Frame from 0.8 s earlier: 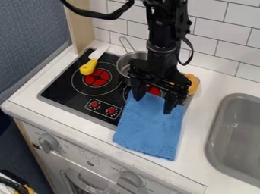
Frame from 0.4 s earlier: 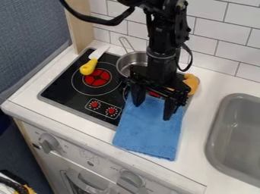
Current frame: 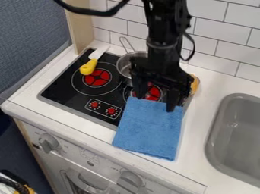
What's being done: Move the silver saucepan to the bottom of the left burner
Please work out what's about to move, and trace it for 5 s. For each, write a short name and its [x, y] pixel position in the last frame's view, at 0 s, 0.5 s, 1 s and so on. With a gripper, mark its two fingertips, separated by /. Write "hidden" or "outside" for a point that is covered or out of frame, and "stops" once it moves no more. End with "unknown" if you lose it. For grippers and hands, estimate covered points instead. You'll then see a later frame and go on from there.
silver saucepan: [139, 67] [139, 67] [139, 67] [139, 67] [134, 63] [130, 60] [94, 75] [48, 94] [50, 98] [63, 98] [76, 98]
black robot gripper: [140, 98]/[170, 111] [133, 95]/[161, 108] [141, 76]/[166, 87] [147, 70]/[168, 79] [148, 70]/[161, 76] [149, 70]/[154, 72] [115, 82]/[120, 85] [72, 98]/[78, 102] [72, 103]/[81, 107] [84, 105]/[94, 109] [95, 107]/[108, 111]

